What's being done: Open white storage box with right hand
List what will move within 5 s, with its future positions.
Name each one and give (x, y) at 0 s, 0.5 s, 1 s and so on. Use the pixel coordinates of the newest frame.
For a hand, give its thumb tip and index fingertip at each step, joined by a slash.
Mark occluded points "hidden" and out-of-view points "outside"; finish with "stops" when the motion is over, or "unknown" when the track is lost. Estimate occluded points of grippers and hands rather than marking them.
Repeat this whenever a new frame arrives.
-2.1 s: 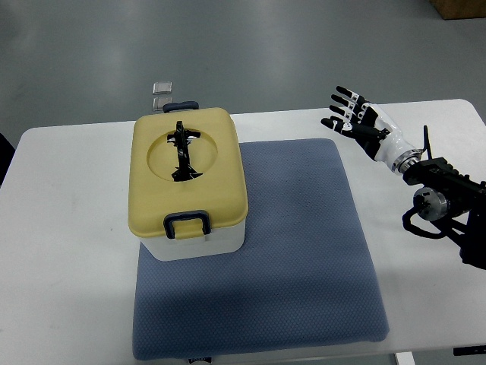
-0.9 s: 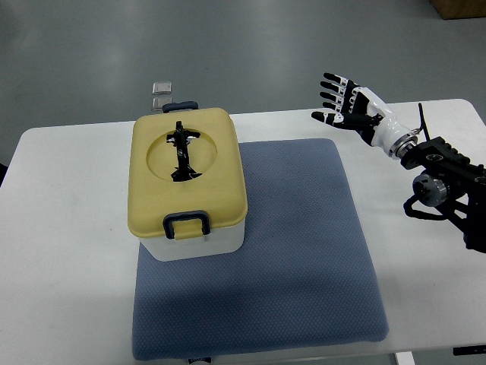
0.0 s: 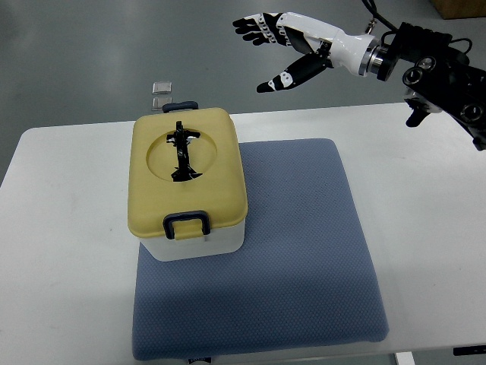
yellow lid with black handle: (187, 171) (187, 171) (187, 171) (187, 171) (187, 171) (187, 171) (187, 171) (187, 171) (186, 171) (185, 170) (192, 153)
white and black robot hand: (257, 90)/(235, 30) (239, 113)/(185, 59) (194, 140)/(119, 106) (198, 161)/(125, 140) (201, 168)/(132, 151) (192, 173)/(128, 160) (193, 167)/(140, 161) (190, 163)/(143, 160) (190, 158)/(154, 160) (189, 154)/(169, 160) (195, 132)/(176, 137)

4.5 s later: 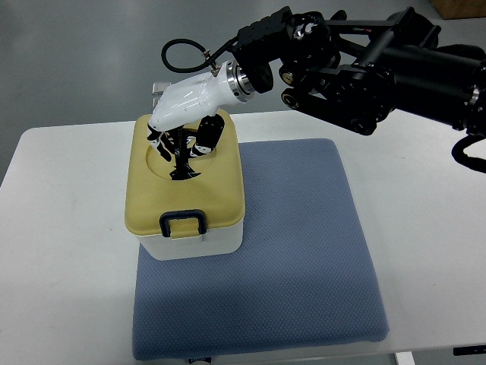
yellow lid with black handle: (185, 170) (192, 152) (200, 135) (221, 119) (294, 111) (331, 124) (335, 144) (327, 152) (318, 166) (309, 181) (303, 188)
white and black robot hand: (189, 154)/(169, 160) (195, 132)/(176, 137) (200, 110)/(182, 114) (220, 90)/(202, 94) (293, 82)/(277, 84) (333, 96)/(318, 97) (341, 117)/(327, 117) (337, 126)/(323, 126) (329, 141)/(314, 142) (313, 162)/(299, 162) (306, 175)/(287, 167)

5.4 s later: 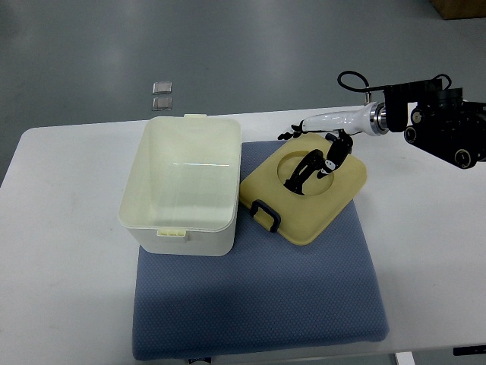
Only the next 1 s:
white and black robot hand: (317, 177)/(278, 138) (315, 117)/(289, 62) (329, 96)/(329, 72)

